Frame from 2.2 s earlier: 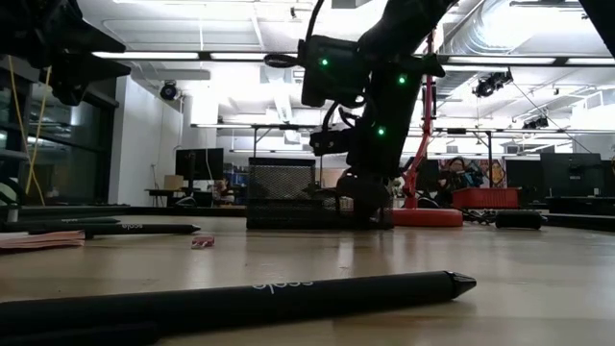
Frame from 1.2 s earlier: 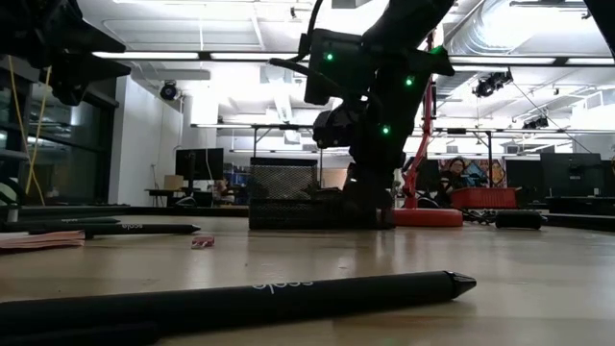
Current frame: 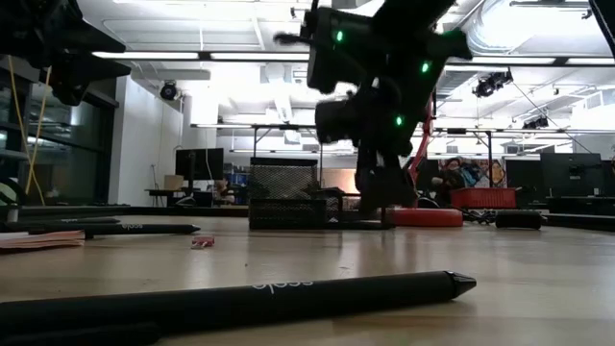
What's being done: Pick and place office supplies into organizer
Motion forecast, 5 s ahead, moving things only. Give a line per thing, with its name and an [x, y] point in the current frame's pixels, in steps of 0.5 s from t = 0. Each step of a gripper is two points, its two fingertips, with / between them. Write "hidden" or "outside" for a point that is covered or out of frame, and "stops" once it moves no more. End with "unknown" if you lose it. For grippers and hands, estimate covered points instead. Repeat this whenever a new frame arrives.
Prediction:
robot's right gripper: [361, 209]/[360, 175] [342, 169]/[358, 151] [275, 112]/[301, 143] outside/[182, 33] [59, 97]/[141, 135] outside/[89, 136] outside/[86, 189] [35, 125]/[140, 127] outside outside outside

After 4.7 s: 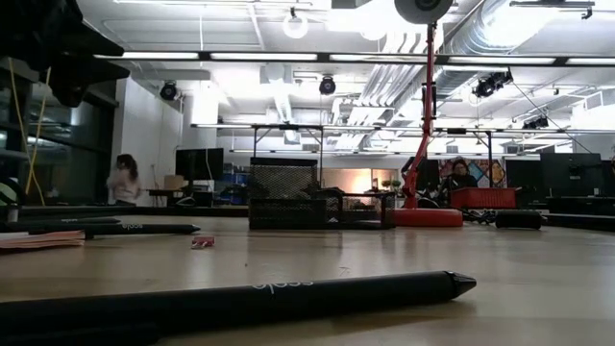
black pen: hidden hidden hidden hidden hidden hidden hidden [608, 310] [603, 235] [570, 146] [441, 94]
robot's right gripper: outside outside outside/[613, 76] outside outside outside outside outside outside [591, 157]/[572, 160] [430, 97]/[426, 102]

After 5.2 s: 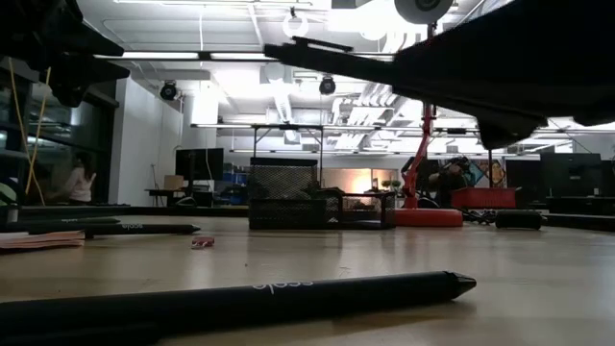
black pen: [389, 73] [336, 67] [297, 60] [285, 49] [291, 32] [288, 27] hidden hidden [205, 12] [203, 15] [201, 17]
robot's left gripper: [128, 60]/[122, 42] [134, 56]/[133, 41] [137, 44]/[138, 28] [150, 71]/[153, 59] [179, 69]/[178, 52] [193, 37]/[173, 15] [203, 21]/outside [205, 10]/outside [201, 3]/outside outside outside
robot's right gripper: [390, 70]/[389, 73] [324, 80]/[325, 82] [292, 60]/[293, 62] [287, 46]/[288, 48] [288, 32]/[289, 35] [286, 26]/[287, 29] [282, 12]/[283, 15] [224, 7]/[226, 11] [215, 14]/[217, 18] [215, 16]/[217, 19] [211, 23]/[213, 26]

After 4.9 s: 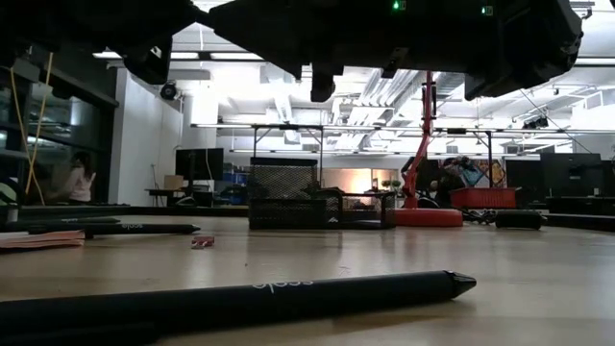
black pen: [201, 17] [201, 18] [202, 19] [202, 19] [202, 19] [202, 18] [201, 17] [201, 17] [201, 16] [203, 19] [209, 30]
robot's left gripper: outside outside outside outside outside outside outside outside outside outside [201, 6]/[199, 2]
robot's right gripper: [211, 23]/[213, 26] [211, 24]/[213, 27] [211, 24]/[213, 28] [211, 25]/[214, 29] [211, 24]/[213, 28] [211, 23]/[213, 27] [211, 21]/[213, 25] [210, 21]/[213, 25] [209, 17]/[211, 22] [212, 24]/[218, 34] [215, 22]/[228, 37]

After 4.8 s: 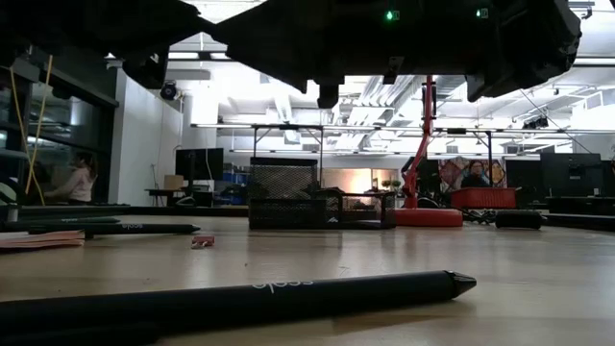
black pen: [207, 27] [213, 35] [219, 42] [236, 65] [253, 88] [257, 105] [263, 97] [258, 122] [274, 170] [281, 189] [281, 189]
robot's left gripper: [198, 2]/outside [204, 11]/[202, 8] [208, 17]/[207, 13] [221, 36]/[221, 33] [248, 72]/[249, 71] [257, 92]/[259, 91] [262, 82]/[264, 82] [258, 113]/[261, 112] [273, 114]/[275, 112] [278, 15]/[277, 5] [216, 10]/outside
robot's right gripper: [213, 36]/[223, 50] [235, 30]/[250, 42] [260, 4]/[276, 17] [313, 16]/[329, 21] [321, 22]/[337, 25] [320, 22]/[337, 25] [321, 24]/[337, 27] [321, 24]/[337, 27] [318, 38]/[333, 38] [303, 46]/[318, 50] [279, 70]/[278, 80]

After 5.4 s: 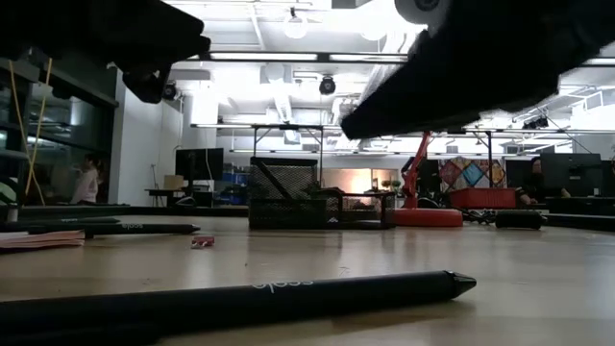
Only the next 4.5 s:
black pen: [216, 308] [216, 308] [216, 308] [216, 308] [216, 308] [216, 308] [216, 308] [216, 306] [223, 289] [229, 273]
robot's left gripper: [208, 25]/[202, 12] [208, 28]/[202, 15] [207, 27]/[201, 13] [207, 27]/[201, 13] [203, 38]/[197, 25] [203, 39]/[197, 26] stops
robot's right gripper: [343, 131]/[341, 134] [365, 136]/[349, 142] outside [489, 5]/[472, 19] [476, 76]/[458, 88] [438, 125]/[392, 150] [402, 260]/[355, 259] [381, 324]/[358, 312] outside [352, 313]/[347, 309]

